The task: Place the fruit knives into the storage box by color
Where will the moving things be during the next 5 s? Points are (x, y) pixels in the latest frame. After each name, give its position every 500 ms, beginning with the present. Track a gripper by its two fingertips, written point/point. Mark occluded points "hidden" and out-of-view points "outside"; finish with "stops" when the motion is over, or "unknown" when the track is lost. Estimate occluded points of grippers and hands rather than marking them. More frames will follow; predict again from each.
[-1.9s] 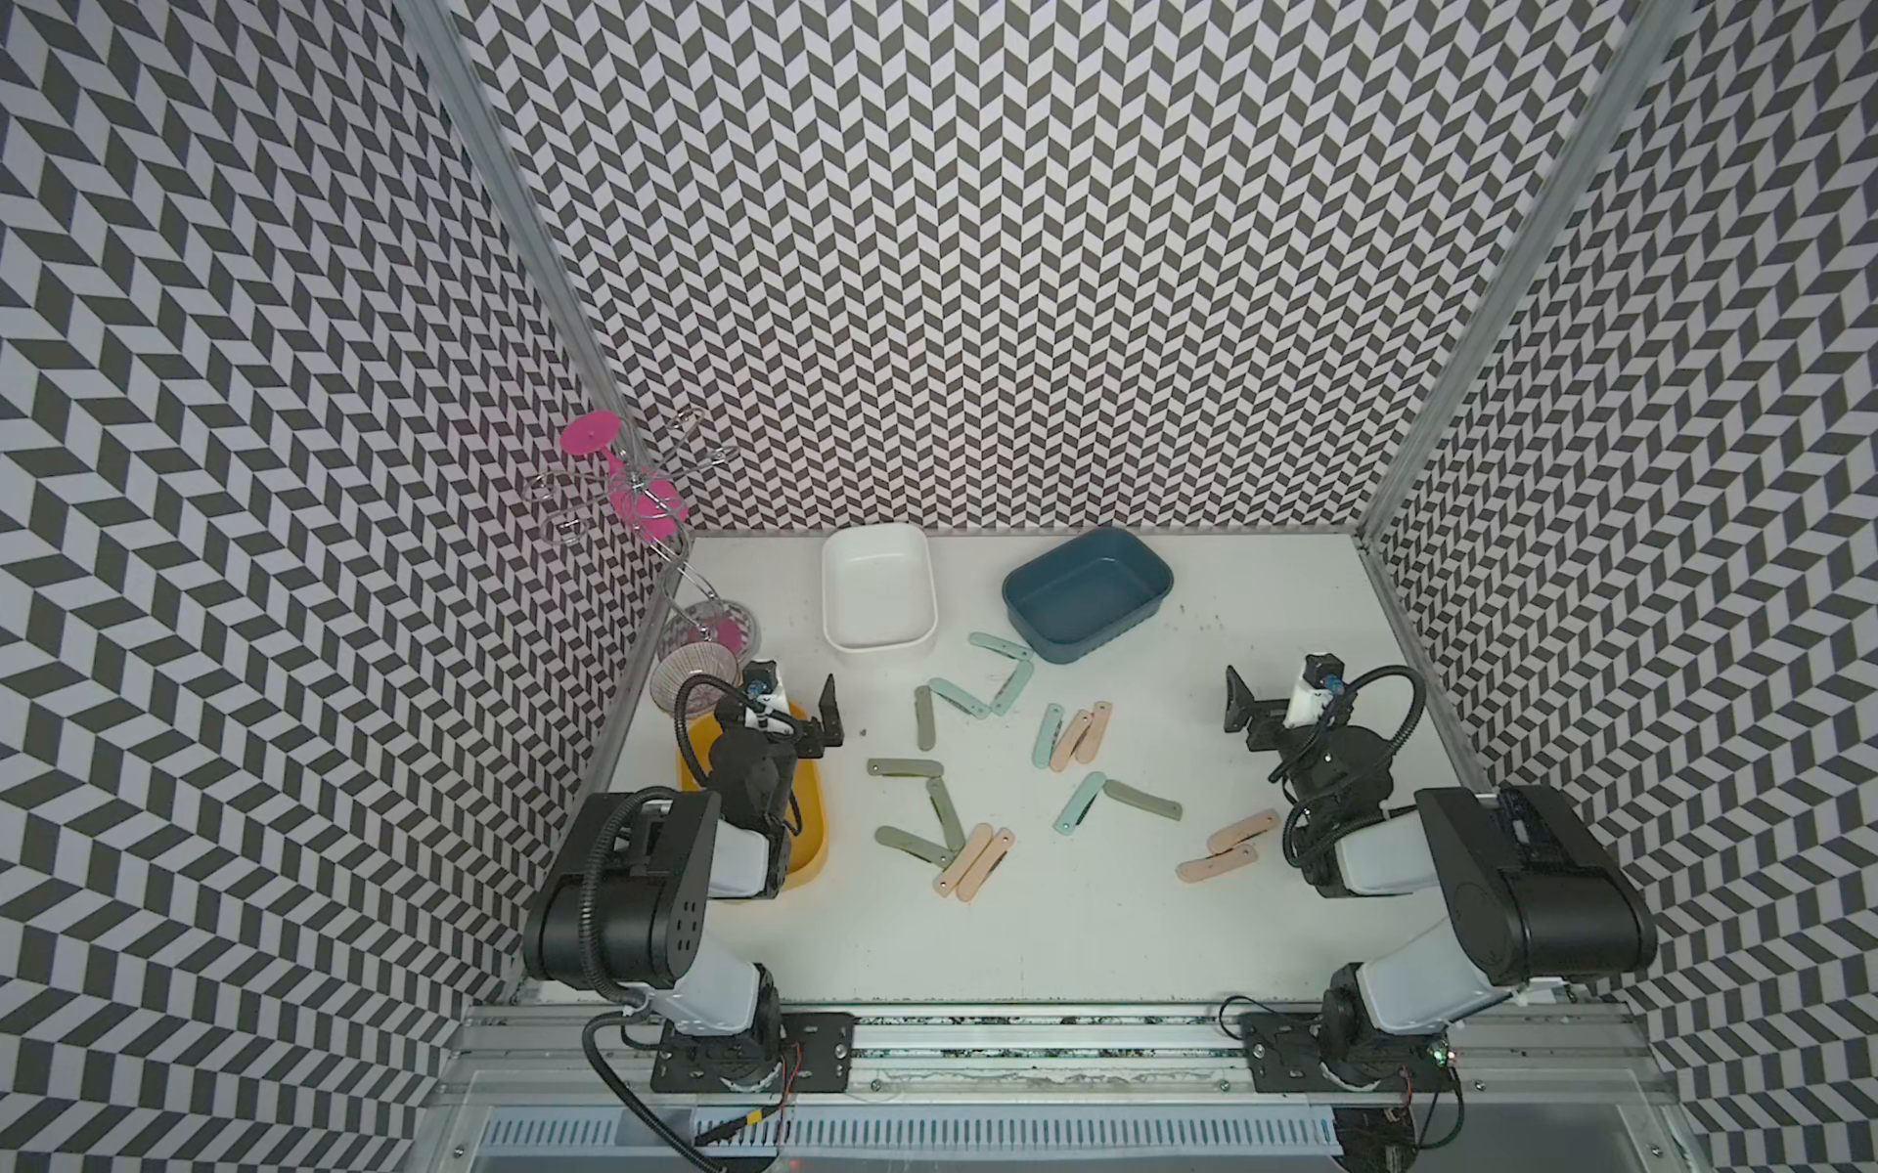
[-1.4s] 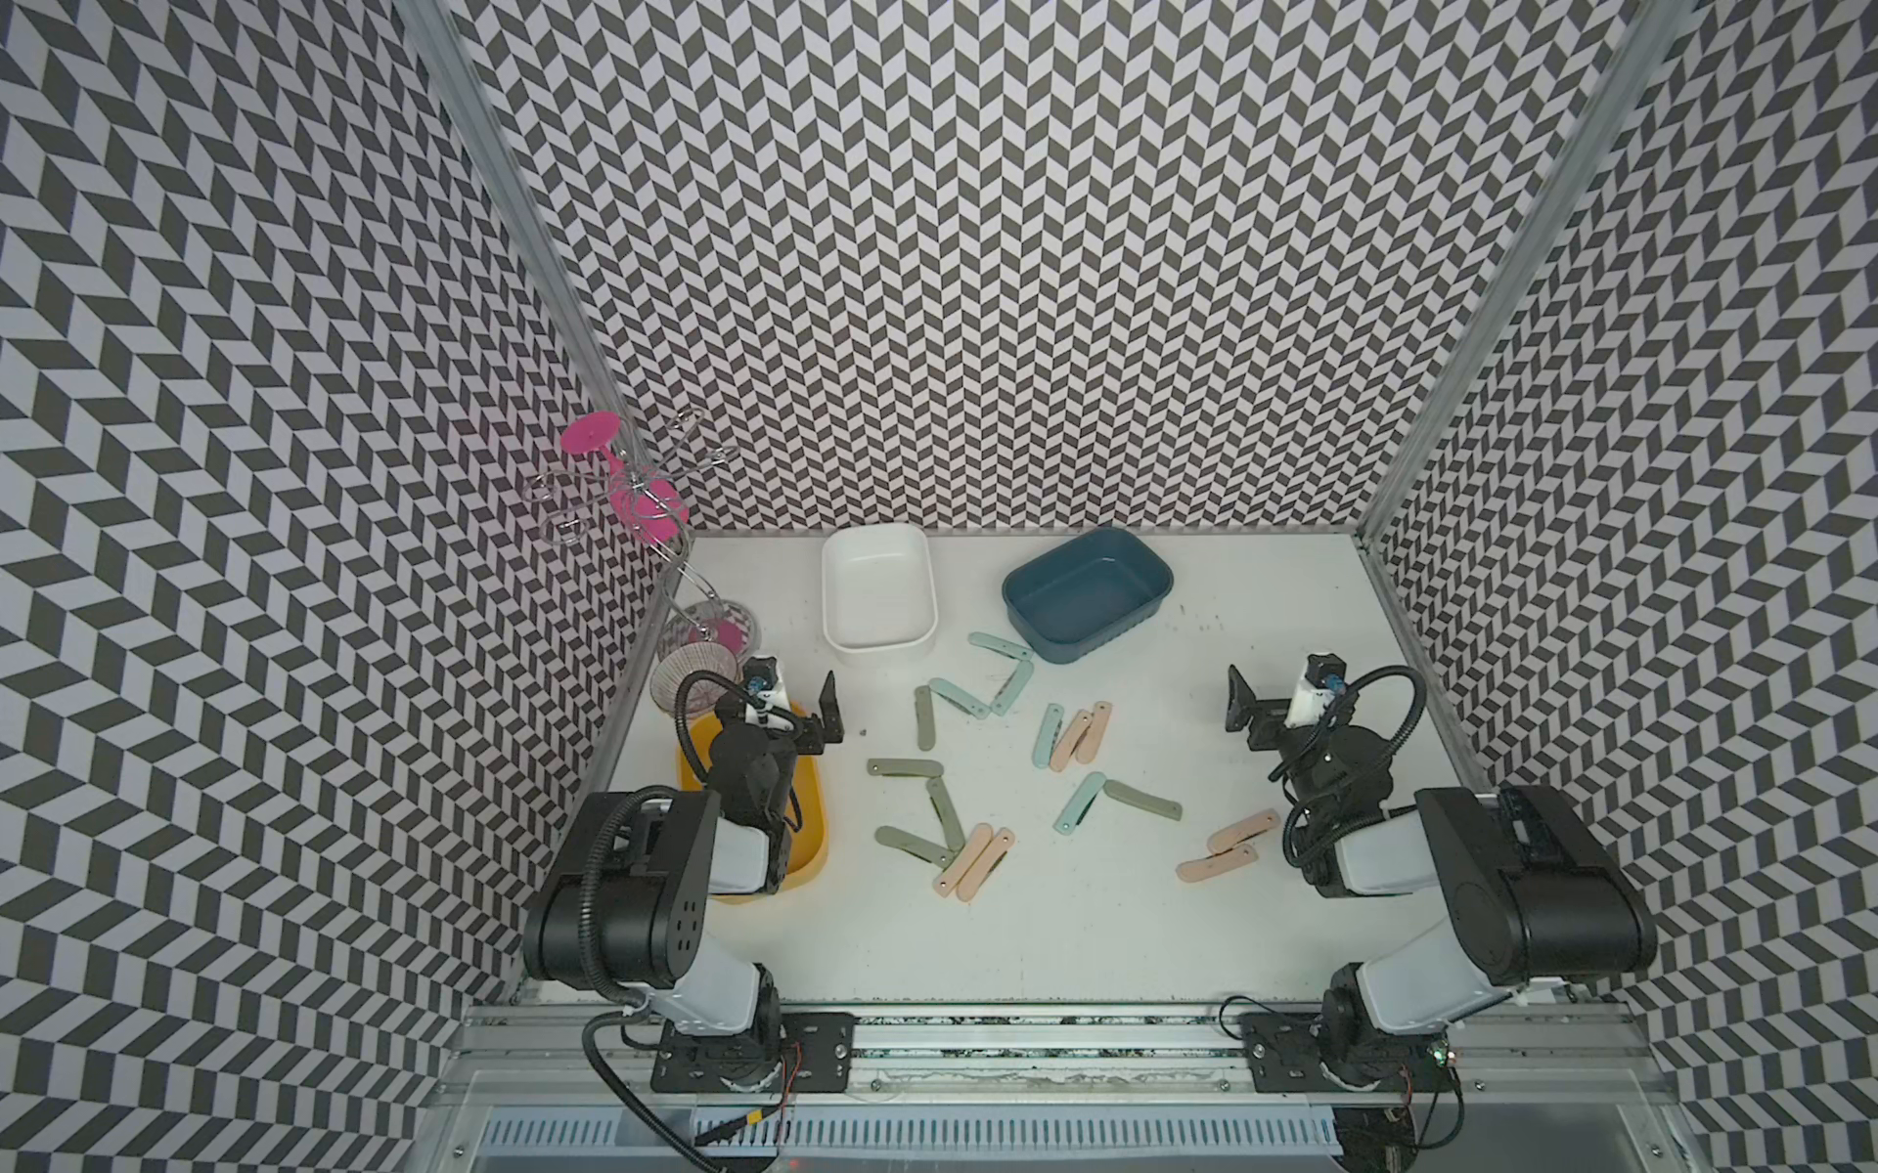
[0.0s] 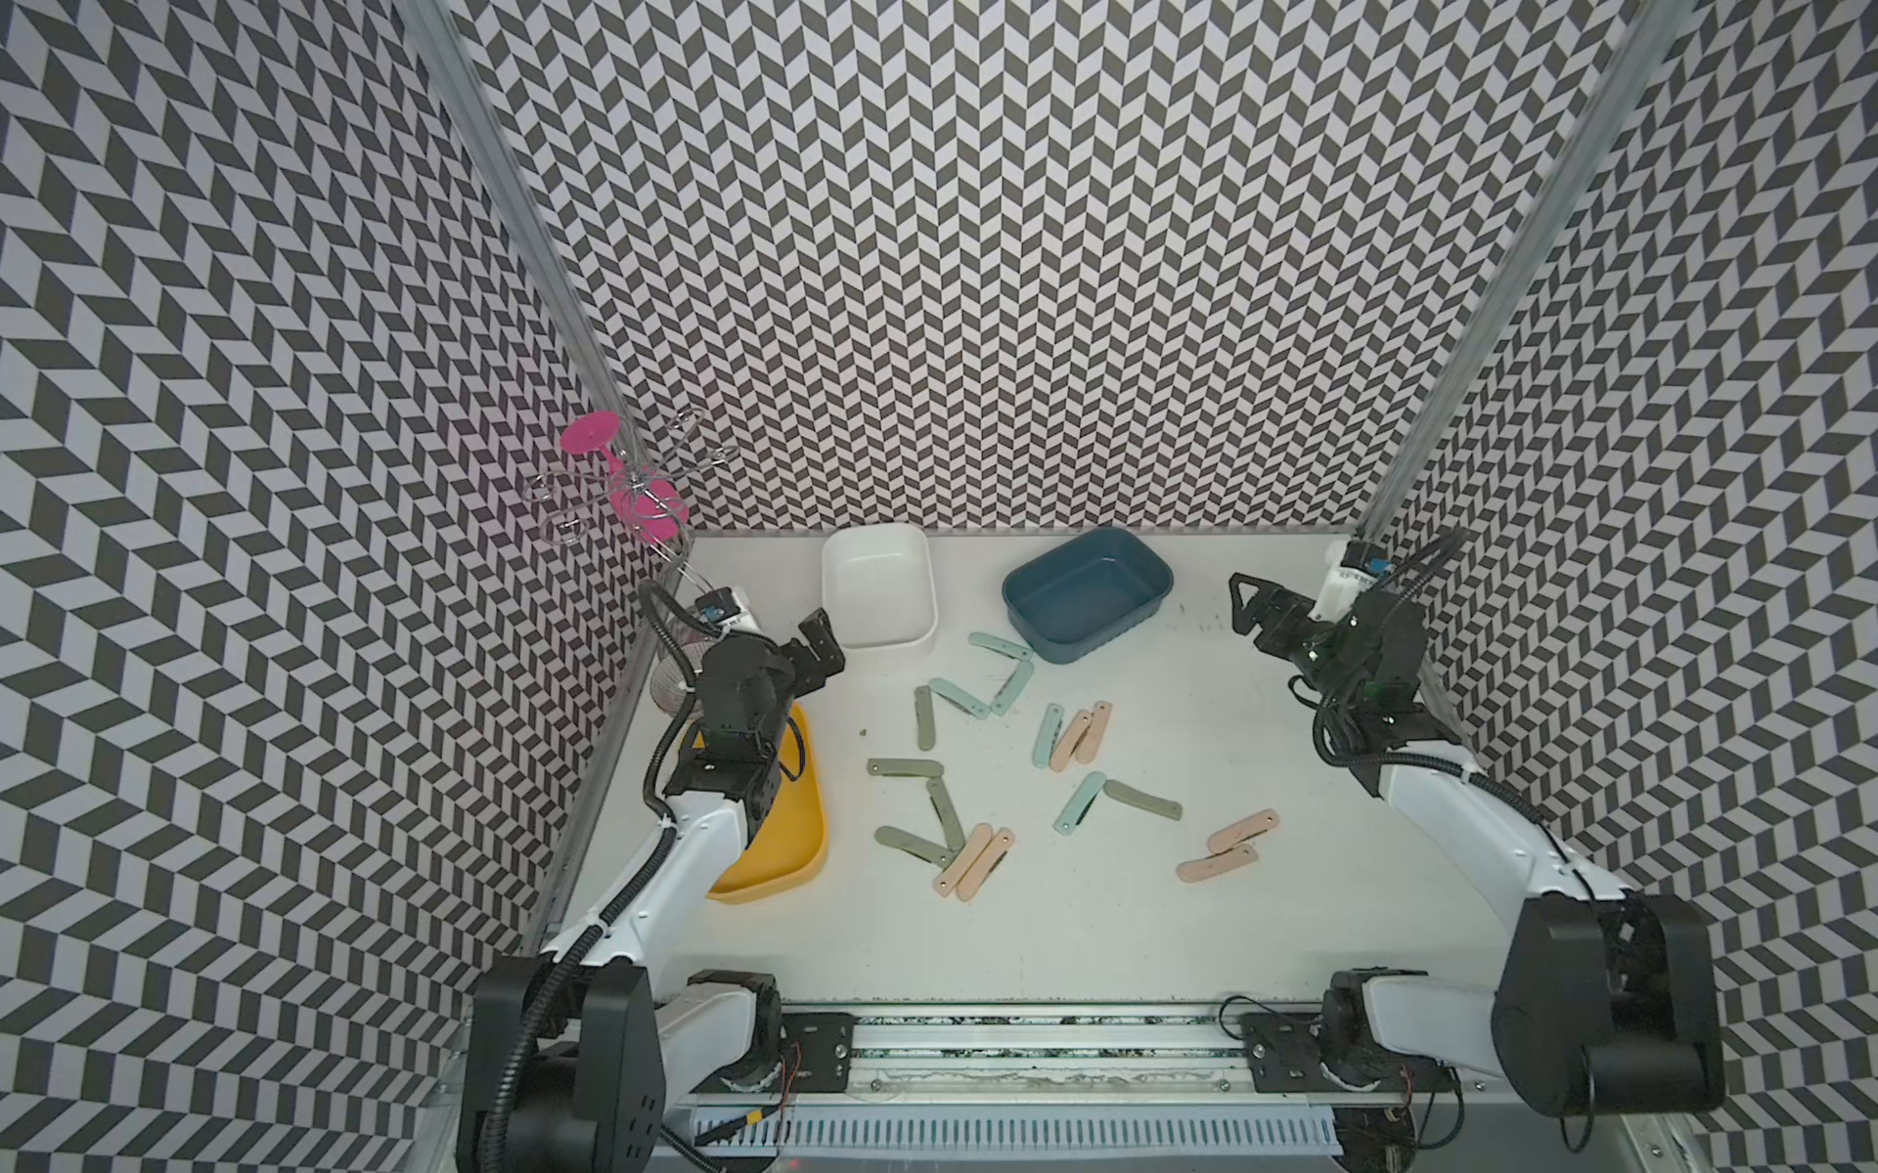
dark teal storage box: (1089, 592) (1089, 592) (1090, 598) (1094, 613) (1099, 628) (1107, 638) (1119, 640) (1137, 621) (1155, 629) (1153, 626) (1115, 598)
robot's left gripper: (757, 642)/(824, 614) (874, 661)/(944, 654) (891, 667)/(962, 665) (891, 667)/(961, 664) (889, 662)/(959, 658) (893, 664)/(962, 659) (896, 667)/(965, 662) (899, 669)/(968, 665) (912, 676)/(981, 672) stops
robot's right gripper: (1232, 579)/(1281, 596) (1161, 561)/(1215, 575) (1124, 551)/(1182, 559) (1135, 586)/(1194, 591) (1149, 626)/(1210, 631) (1162, 654)/(1225, 662) (1162, 577)/(1225, 587) (1169, 630)/(1231, 637) (1200, 661)/(1264, 677) (1135, 664)/(1188, 688) (1055, 624)/(1101, 635)

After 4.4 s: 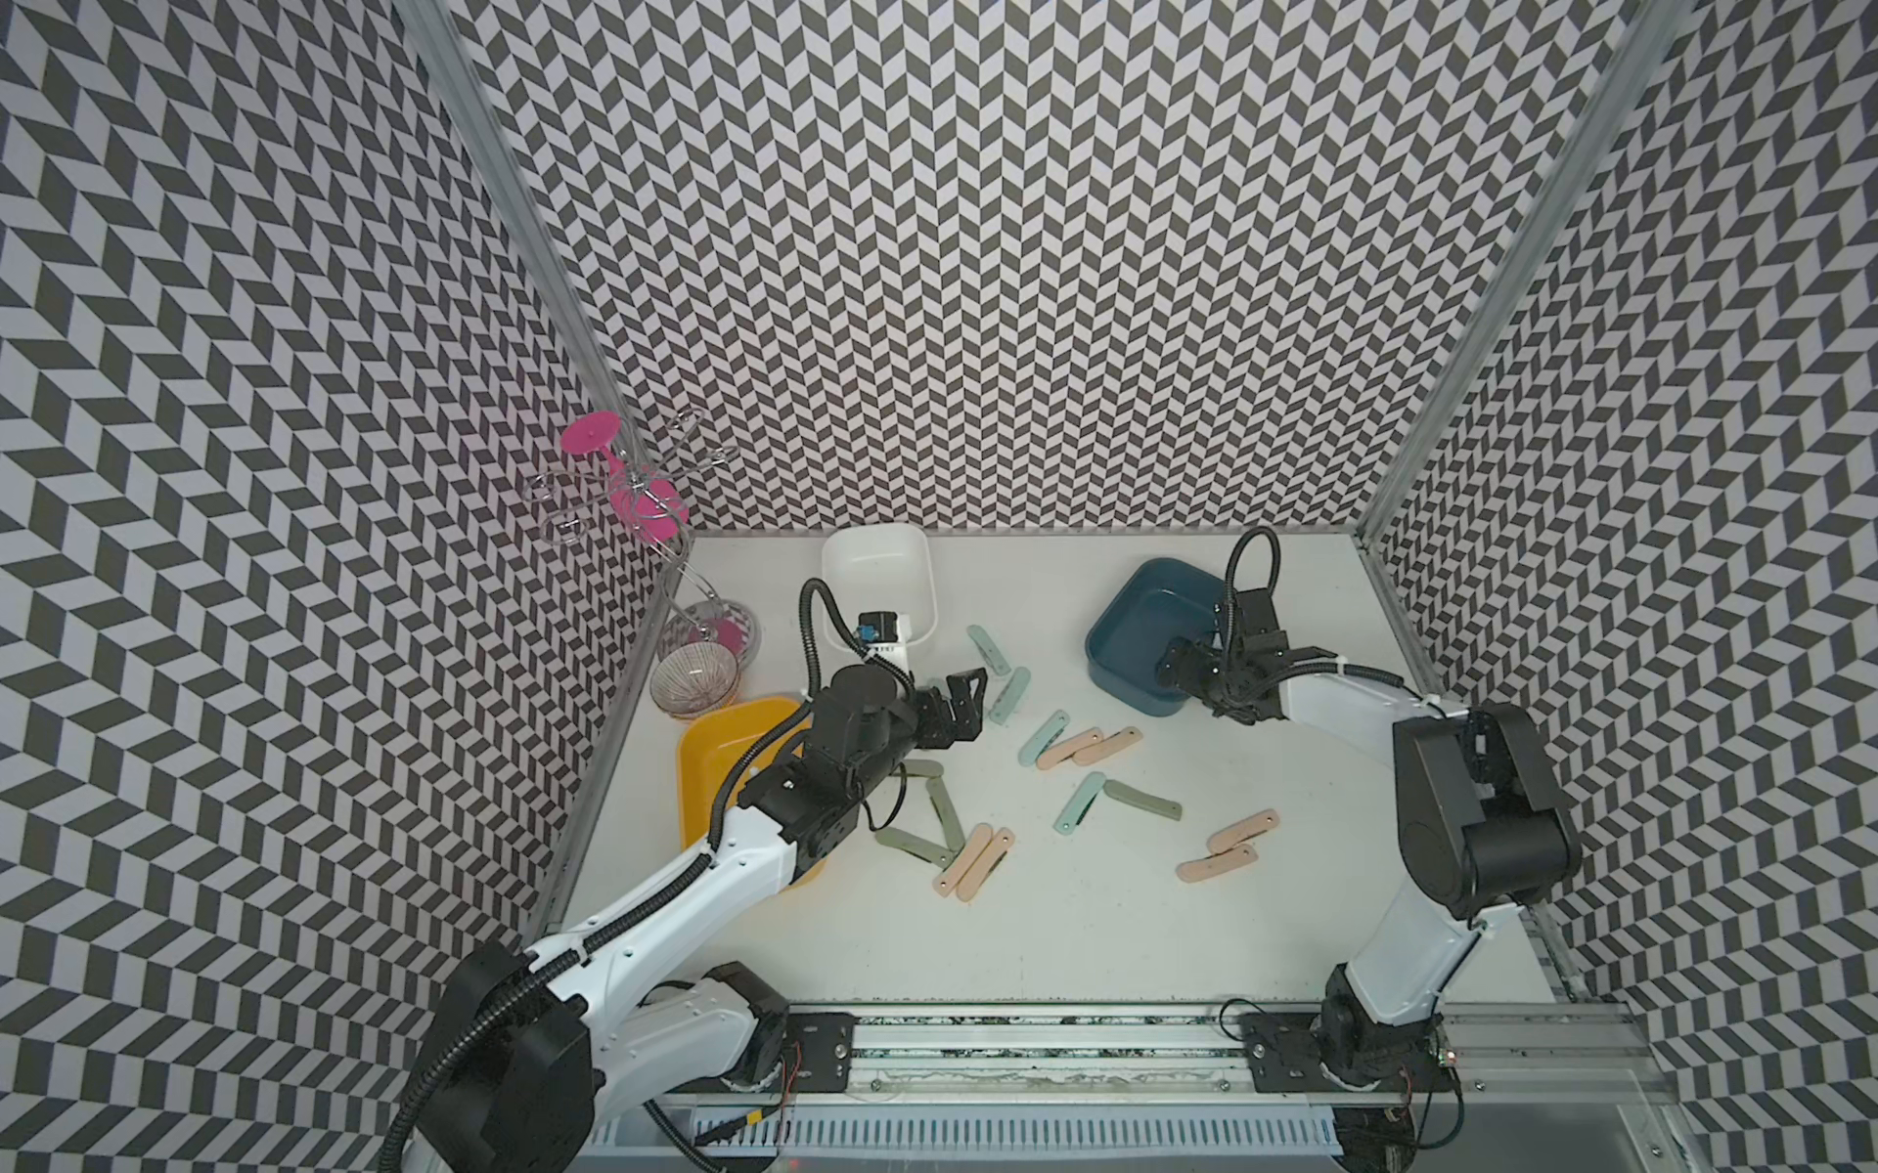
dark teal storage box: (1162, 633) (1115, 598) (1115, 598) (1115, 598) (1126, 622) (1133, 636) stops
robot's left gripper: (914, 676)/(983, 674) (915, 677)/(983, 674) (918, 682)/(987, 679) (919, 682)/(987, 680) (925, 683)/(993, 682) (933, 686)/(1001, 686) (925, 693)/(994, 692) (882, 704)/(953, 697) (830, 698)/(897, 678) stops
robot's right gripper: (1154, 668)/(1209, 692) (1054, 630)/(1098, 644) (1157, 555)/(1218, 570) (1163, 593)/(1224, 600) (1176, 644)/(1238, 650) (1184, 660)/(1247, 667) (1155, 586)/(1217, 594) (1017, 847)/(1072, 815) (941, 897)/(999, 851) (950, 902)/(1007, 854) (966, 881)/(1025, 840)

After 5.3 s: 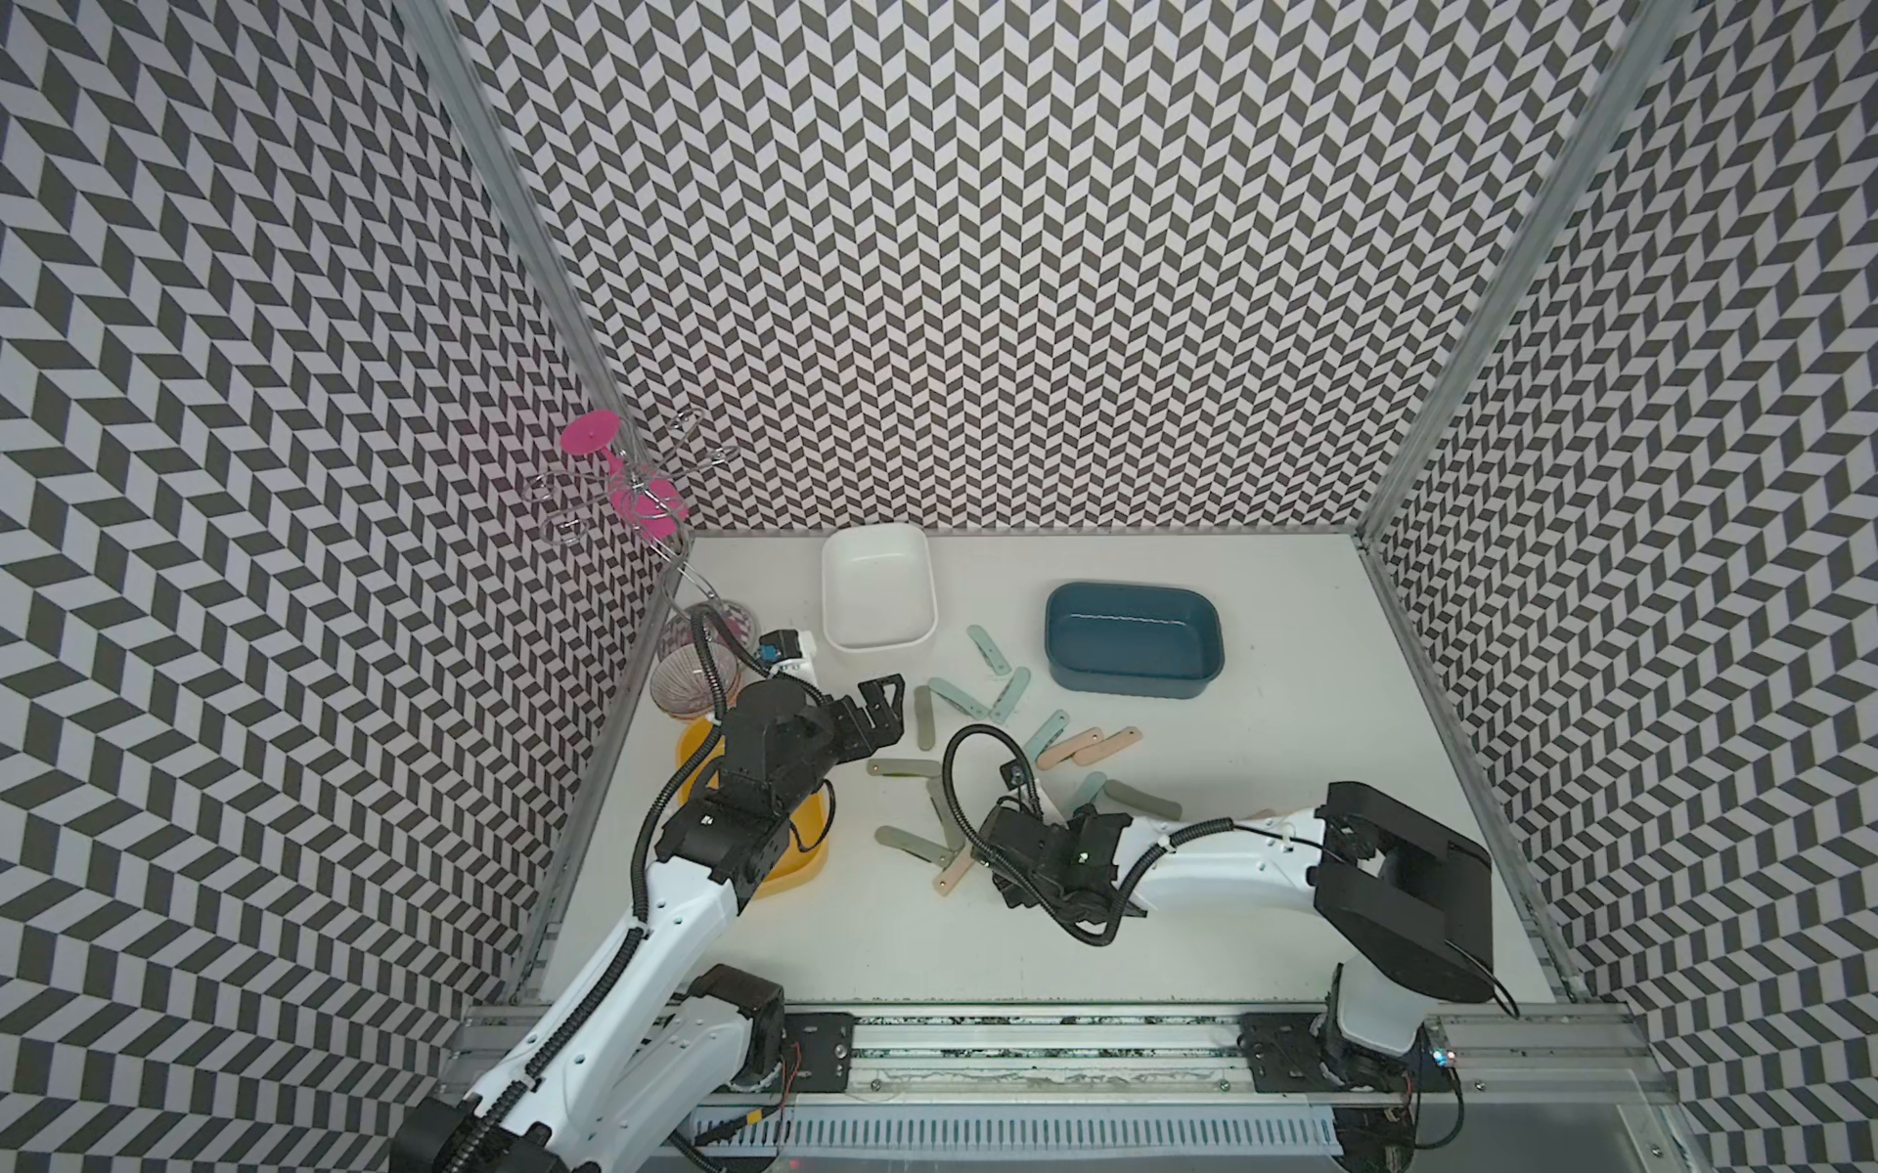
robot's left gripper: (833, 699)/(899, 679) (836, 698)/(900, 679) (837, 698)/(901, 679) (838, 696)/(902, 678) (840, 698)/(904, 679) (848, 698)/(910, 679) (881, 682)/(943, 666) (938, 643)/(1002, 631) (948, 636)/(1012, 625) stops
robot's right gripper: (1007, 859)/(1068, 827) (994, 856)/(1046, 834) (1005, 857)/(1043, 842) (999, 818)/(1025, 809) (1004, 807)/(1018, 802) (1011, 799)/(1024, 795) (1034, 693)/(1048, 692) (1082, 590)/(1096, 592) (1077, 605)/(1089, 609) (1065, 609)/(1081, 614) (1086, 599)/(1118, 605)

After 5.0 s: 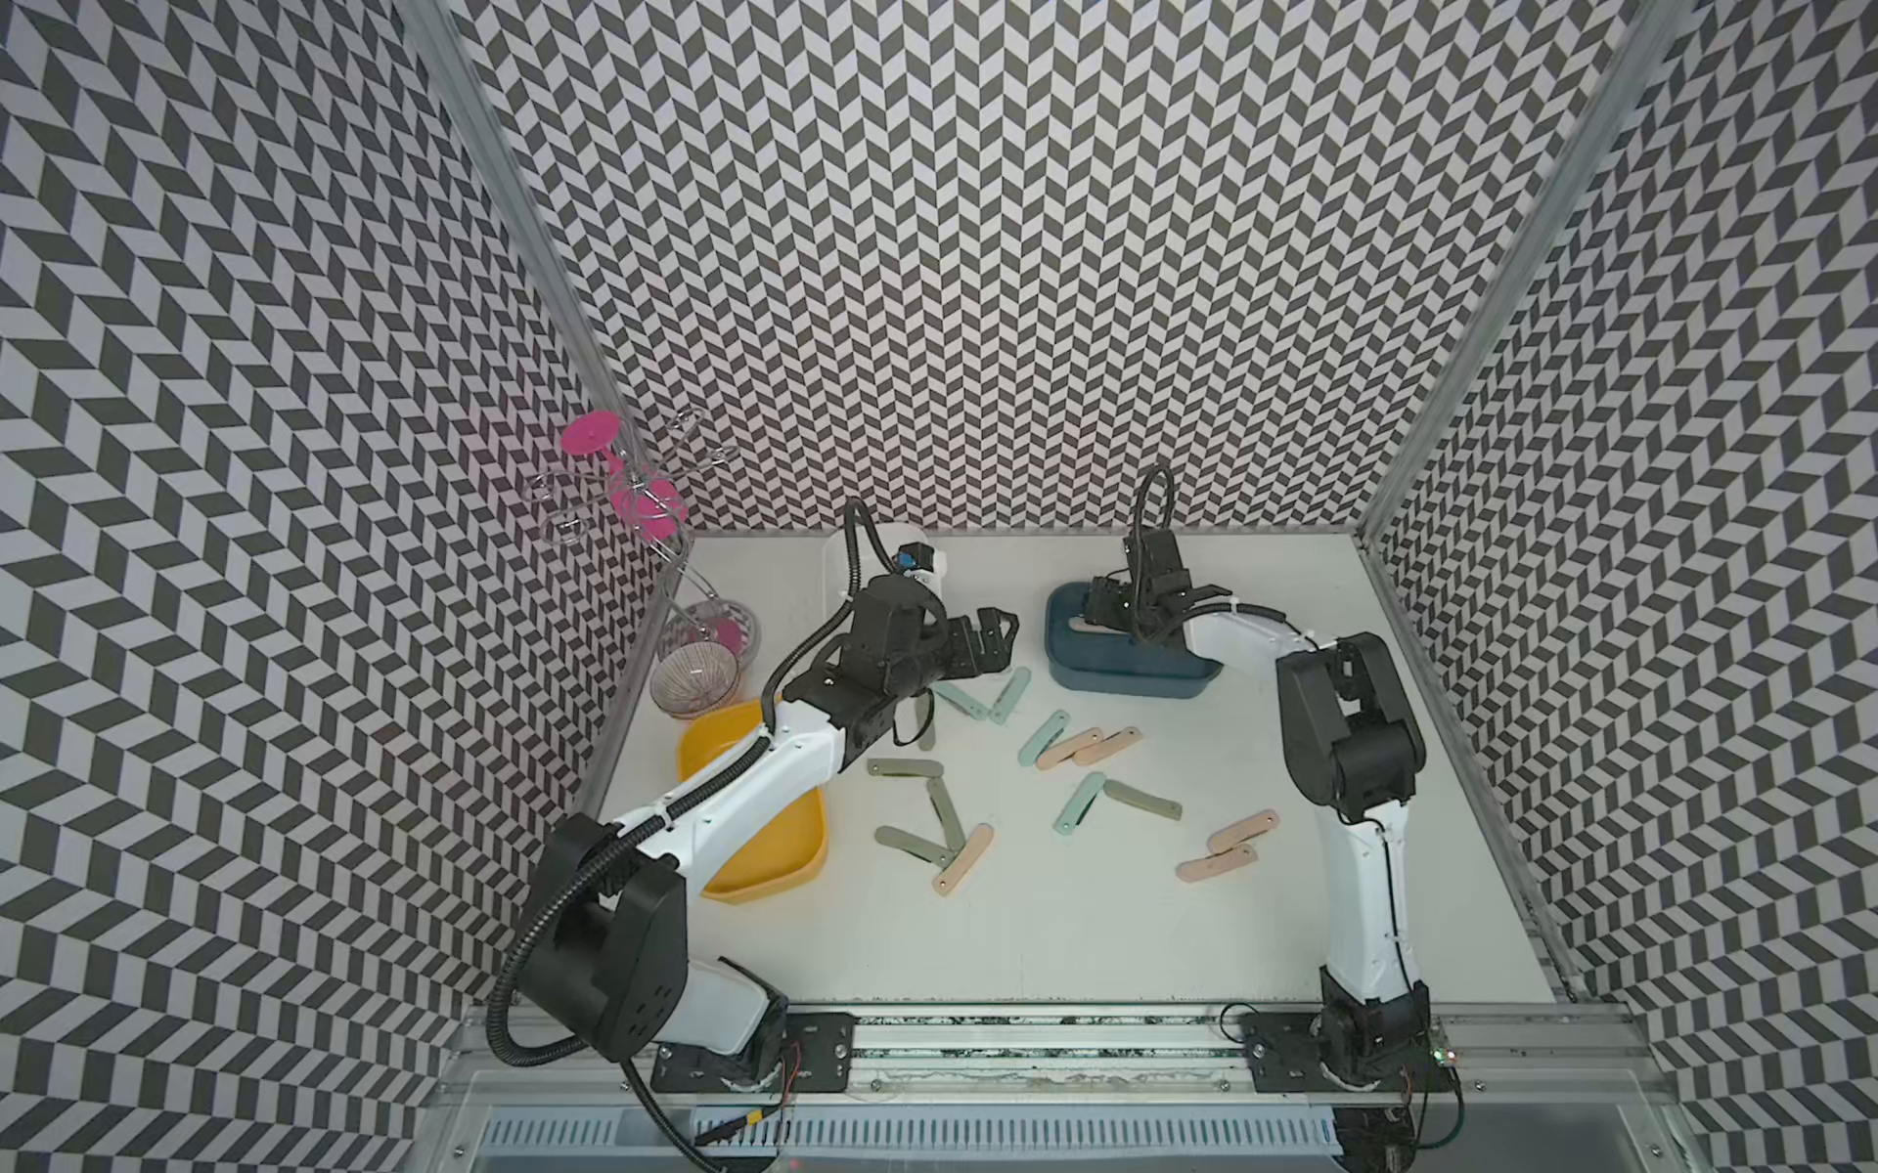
robot's right gripper: (1086, 599)/(1118, 605) (1093, 609)/(1124, 614) (1081, 624)/(1110, 630) (1070, 632)/(1096, 639) (1057, 635)/(1081, 645) (1055, 635)/(1078, 646) (1071, 619)/(1097, 630) (1064, 611)/(1089, 623) (1056, 610)/(1078, 622) (1057, 602)/(1084, 615) (1109, 554)/(1166, 567)

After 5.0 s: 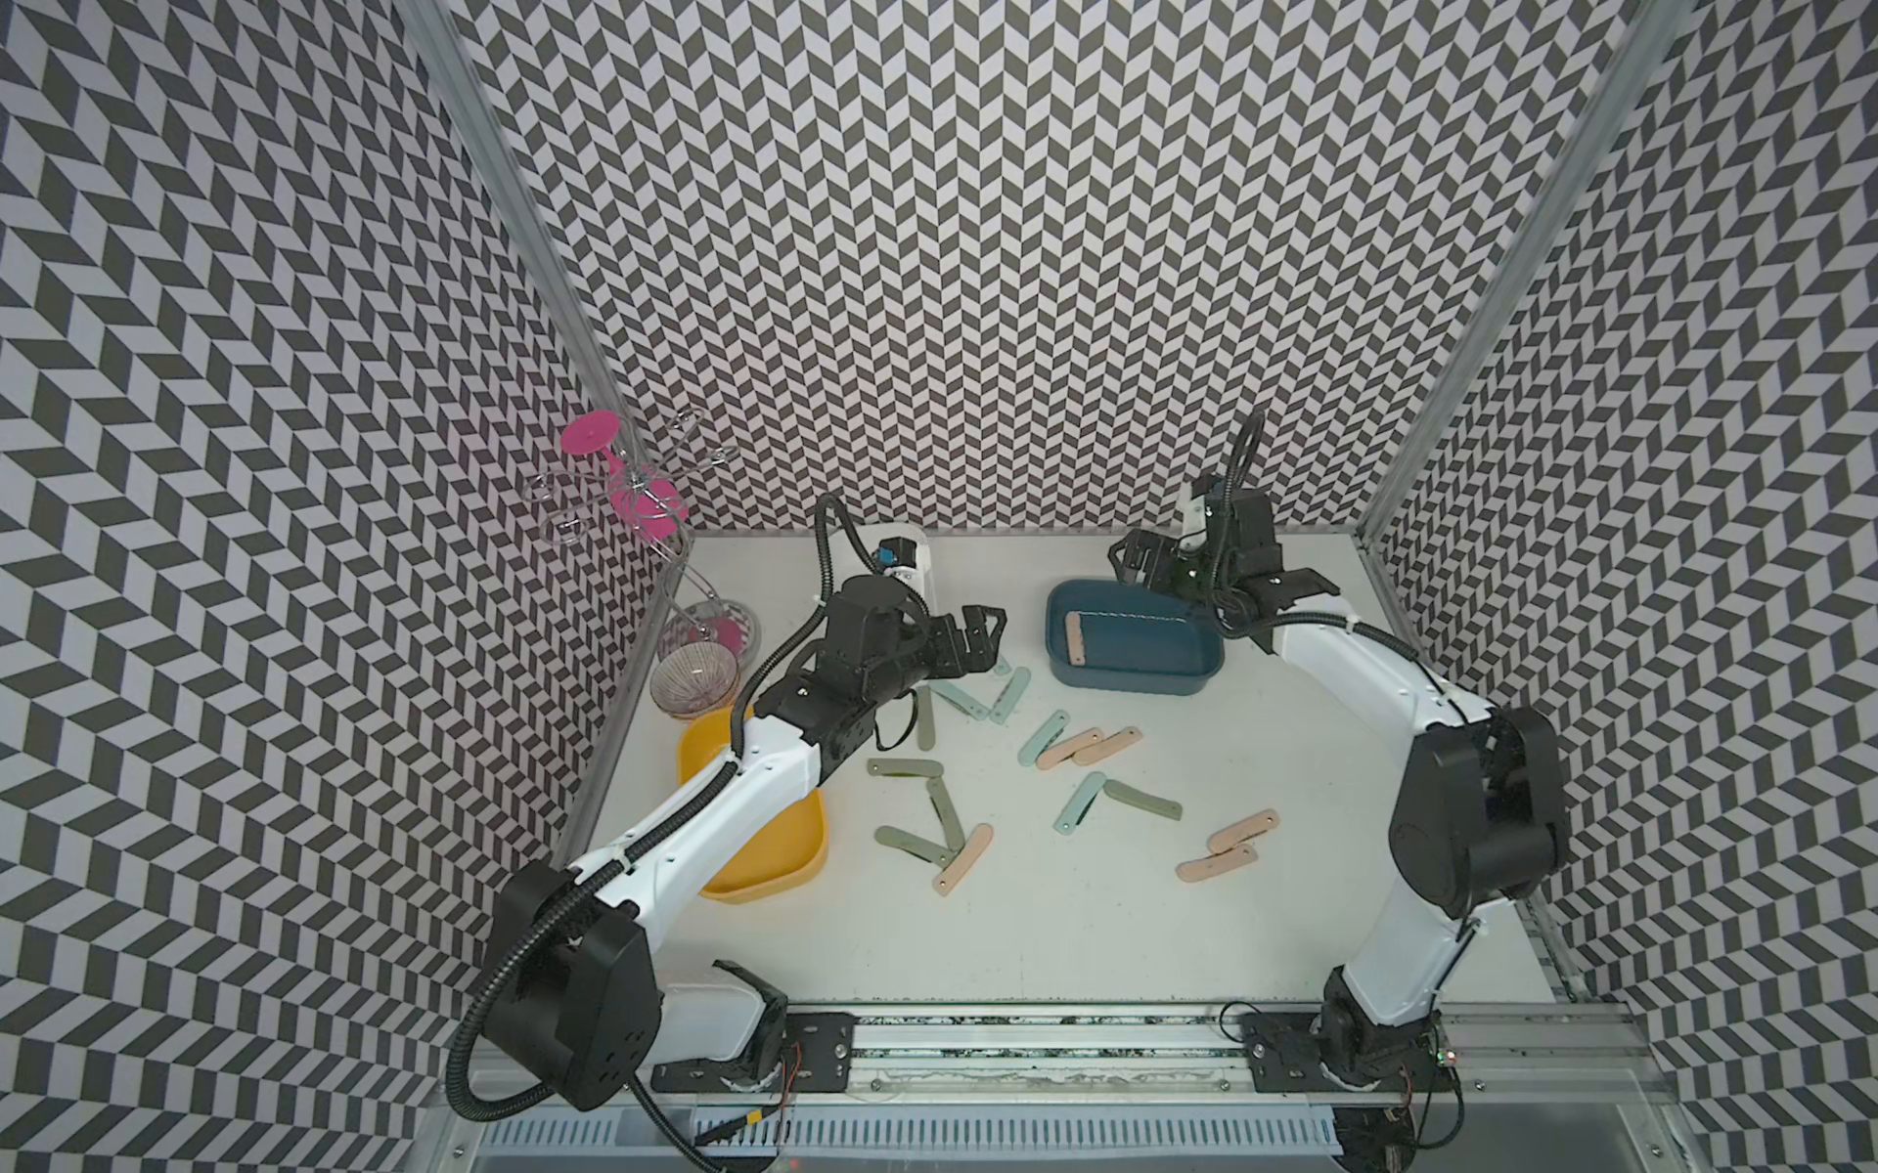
pink folding fruit knife: (1241, 830) (1241, 830) (1241, 830) (1241, 830) (1238, 827) (1233, 824) (1227, 820) (1223, 817) (1220, 815) (1214, 812) (1200, 779)
robot's left gripper: (936, 622)/(1002, 615) (934, 654)/(997, 650) (959, 685)/(1018, 684) (976, 696)/(1035, 697) (977, 702)/(1037, 703) (980, 699)/(1039, 700) (980, 701)/(1039, 701) (979, 701)/(1039, 702) (978, 701)/(1038, 702) (990, 696)/(1050, 698) (991, 692)/(1052, 694)
robot's right gripper: (1109, 554)/(1166, 567) (1192, 633)/(1268, 651) (1192, 771)/(1251, 805) (1203, 800)/(1259, 843) (1199, 788)/(1244, 818) (1195, 771)/(1228, 785) (1185, 783)/(1229, 795) (1199, 775)/(1222, 780) stops

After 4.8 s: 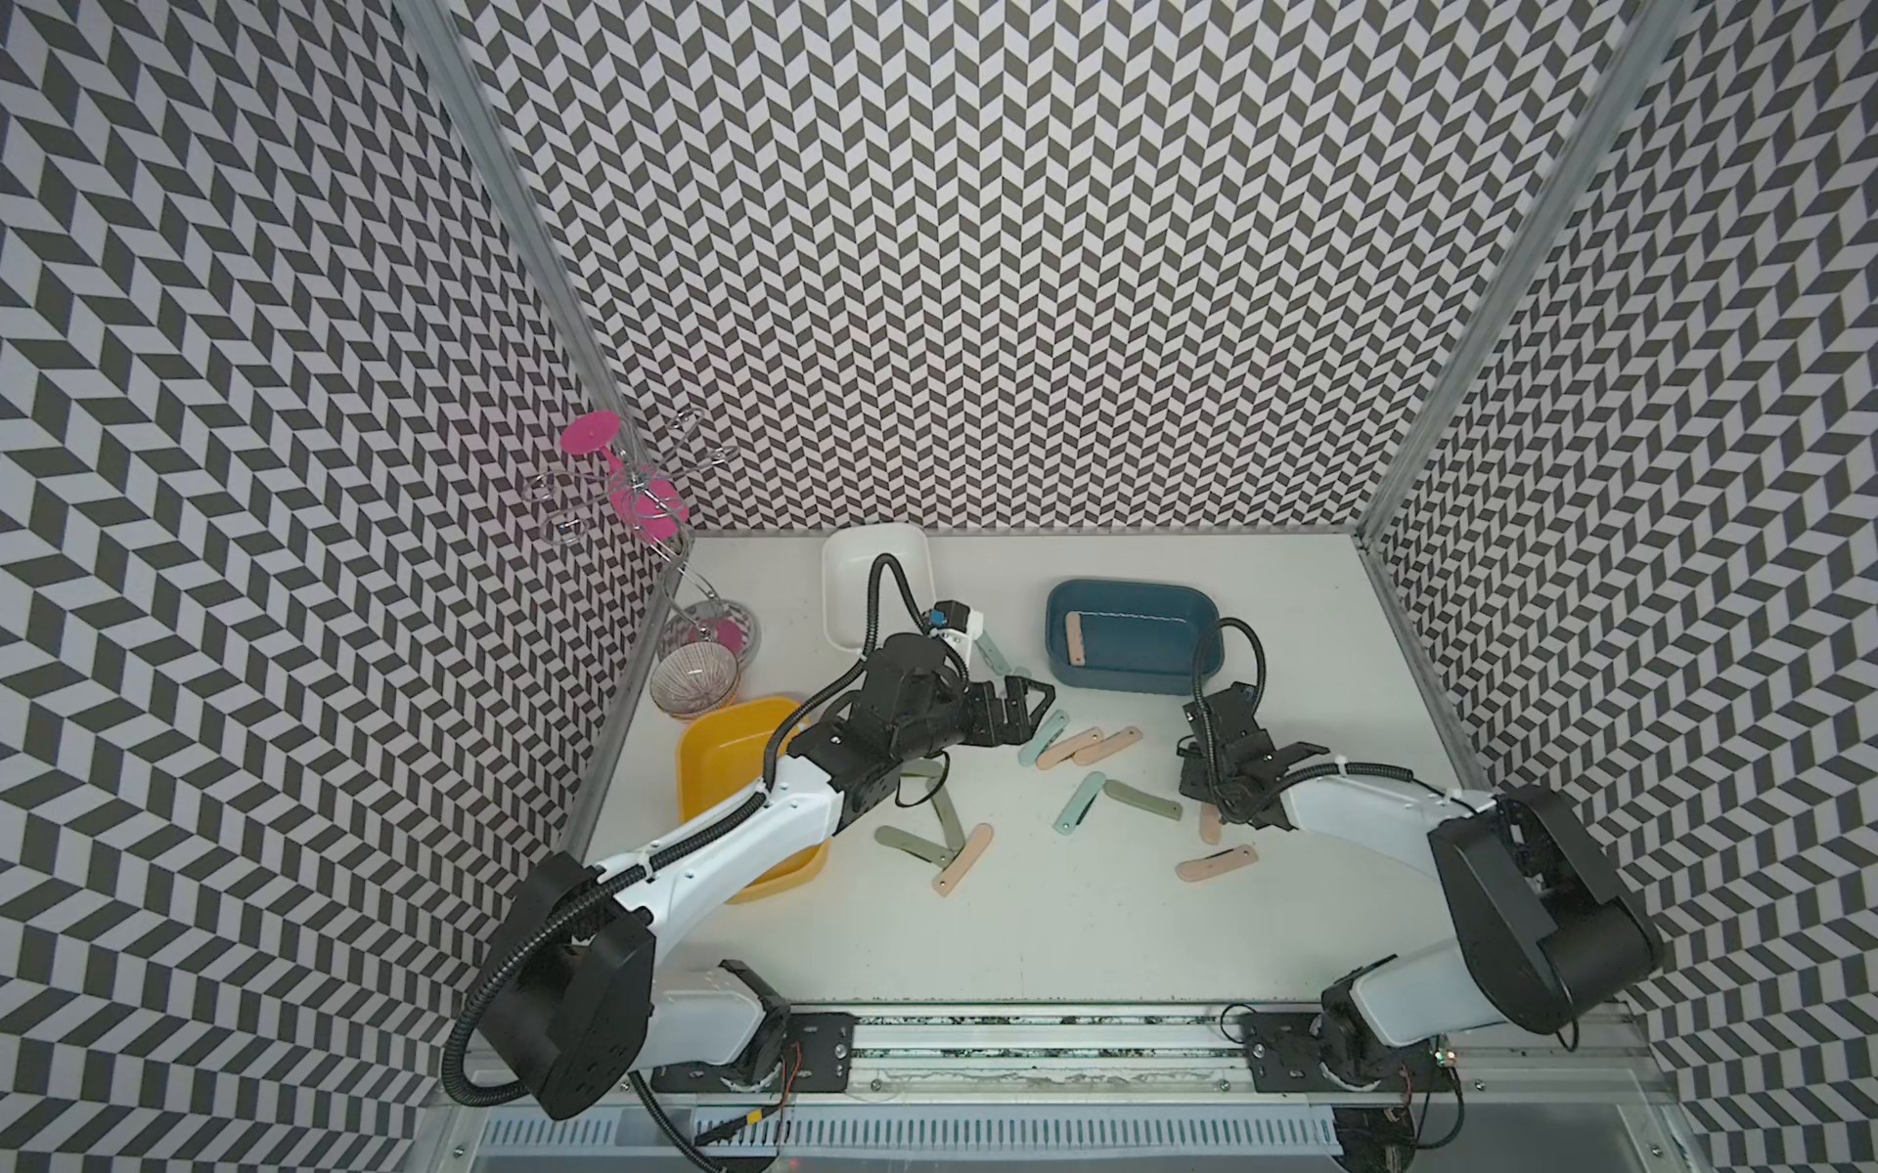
pink folding fruit knife: (1209, 806) (1186, 738) (1164, 670) (1119, 619) (1100, 626) stops
robot's left gripper: (993, 692)/(1053, 693) (993, 681)/(1055, 681) (998, 643)/(1060, 640) (988, 610)/(1048, 601) (986, 612)/(1044, 602) (987, 614)/(1045, 604) (987, 614)/(1045, 604) (993, 626)/(1053, 618) (994, 668)/(1054, 665) (1009, 680)/(1067, 680) (1019, 689)/(1077, 689)
robot's right gripper: (1199, 774)/(1211, 777) (1191, 754)/(1203, 756) (1167, 639)/(1179, 642) (1116, 573)/(1127, 575) (1096, 591)/(1106, 593) (1090, 608)/(1099, 609) (1083, 608)/(1102, 611) (1101, 595)/(1163, 607) (1155, 694)/(1225, 715) (1170, 823)/(1225, 858) (1164, 843)/(1221, 881)

